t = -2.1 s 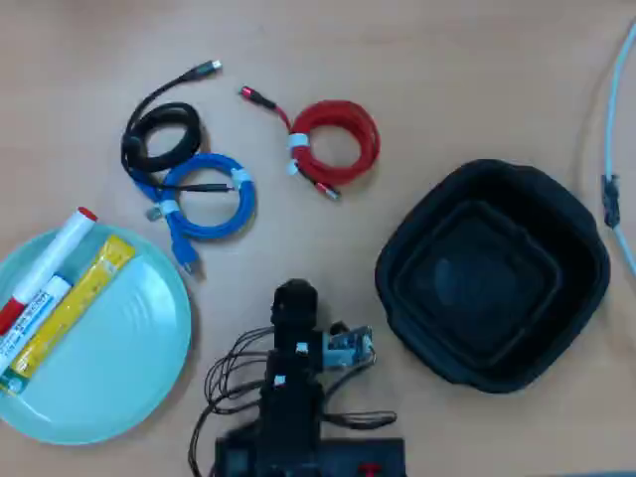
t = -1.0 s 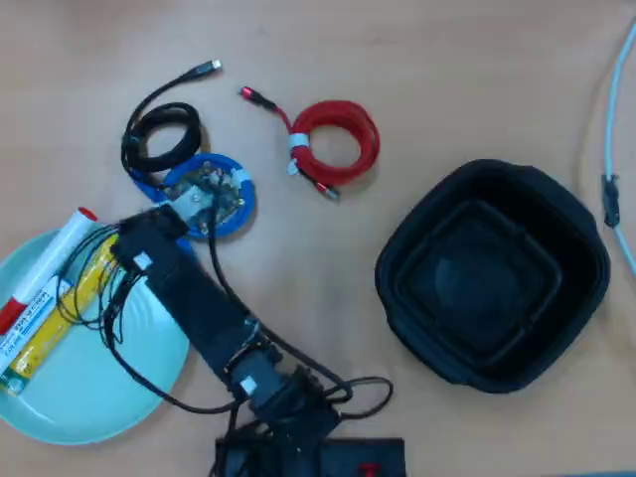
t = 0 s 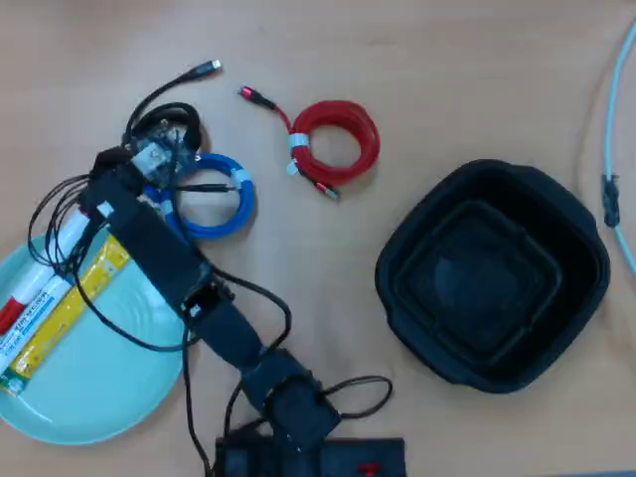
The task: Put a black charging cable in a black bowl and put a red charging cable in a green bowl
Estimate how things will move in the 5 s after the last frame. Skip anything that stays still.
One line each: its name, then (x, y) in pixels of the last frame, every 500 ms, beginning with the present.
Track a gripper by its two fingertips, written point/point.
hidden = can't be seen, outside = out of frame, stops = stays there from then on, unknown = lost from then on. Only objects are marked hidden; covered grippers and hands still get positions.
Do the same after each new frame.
black coiled charging cable: (163, 133) (165, 129) (166, 125) (170, 121) (176, 118) (182, 115) (184, 113) (185, 112) (183, 115) (180, 138) (188, 157)
blue coiled USB cable: (201, 202) (201, 201) (202, 200) (205, 200) (210, 200) (216, 200) (215, 198) (212, 194) (214, 195) (222, 201) (225, 203)
gripper: (123, 150)/(116, 194) (130, 139)/(123, 183) (144, 124)/(140, 167) (149, 120)/(144, 163) (165, 125)/(167, 167) (170, 135)/(175, 177) (172, 131)/(174, 172) (180, 131)/(172, 165) (175, 171)/(175, 171) (166, 166)/(166, 166) (170, 163)/(170, 163)

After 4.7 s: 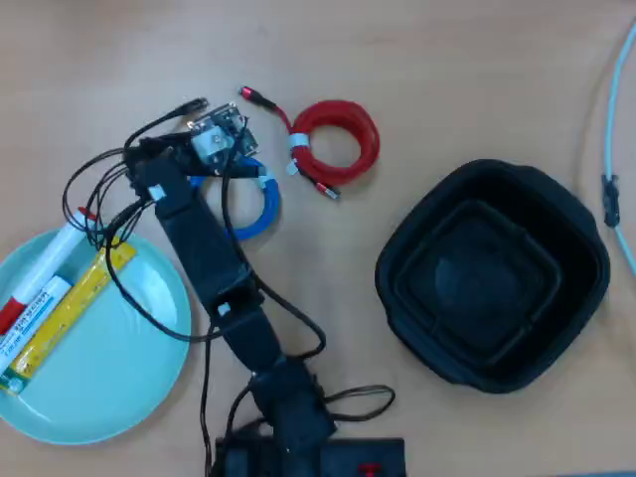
black coiled charging cable: (179, 150) (194, 161) (238, 180) (281, 200) (348, 220) (376, 232) (383, 247) (394, 249) (407, 246) (435, 254) (462, 258)
gripper: (166, 165)/(166, 165) (181, 151)/(181, 151) (208, 163)/(208, 163) (290, 155)/(290, 155) (385, 190)/(385, 190) (424, 214)/(424, 214) (417, 230)/(417, 230) (465, 246)/(465, 246) (465, 243)/(465, 243) (457, 260)/(457, 260) (503, 248)/(503, 248)

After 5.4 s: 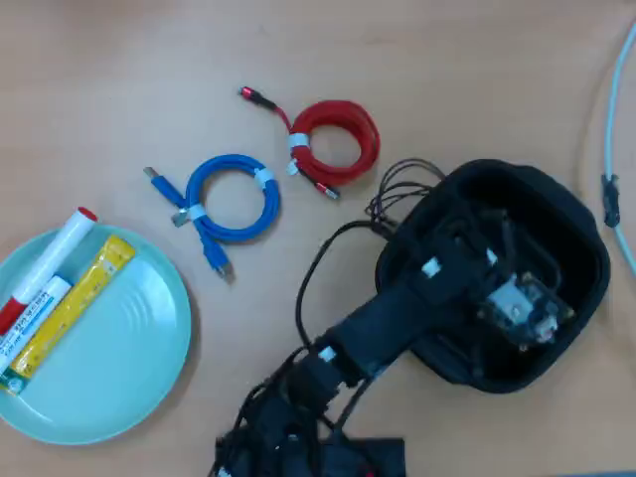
black coiled charging cable: (482, 250) (492, 242) (489, 245) (492, 254) stops
red coiled charging cable: (329, 140) (329, 140) (329, 140) (329, 140) (329, 140) (329, 140) (329, 142) (308, 149) (302, 145) (260, 145) (155, 186)
gripper: (506, 225)/(506, 225) (471, 223)/(471, 223) (505, 219)/(457, 230) (402, 174)/(358, 207) (308, 131)/(285, 170) (312, 144)/(288, 177) (312, 145)/(288, 177) (294, 173)/(290, 177) (294, 173)/(291, 178) (271, 163)/(268, 168) (155, 203)/(155, 209)

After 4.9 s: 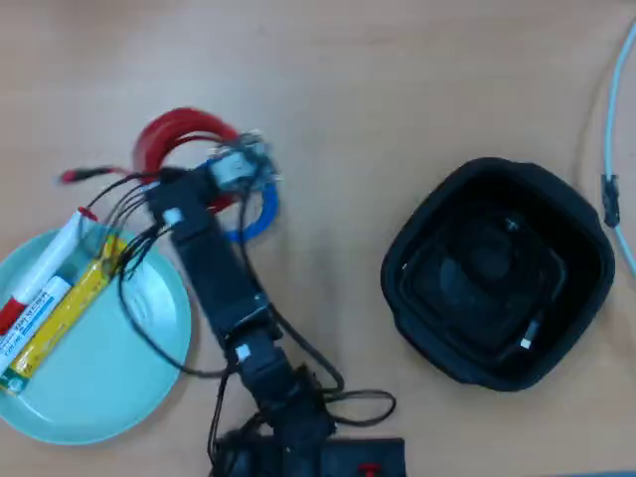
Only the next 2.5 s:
red coiled charging cable: (185, 162) (68, 274) (85, 339) (109, 363) stops
gripper: (184, 187)/(183, 193) (67, 302)/(70, 308) (40, 303)/(67, 344) (148, 183)/(155, 237) (277, 179)/(282, 223) (298, 240)/(297, 287)

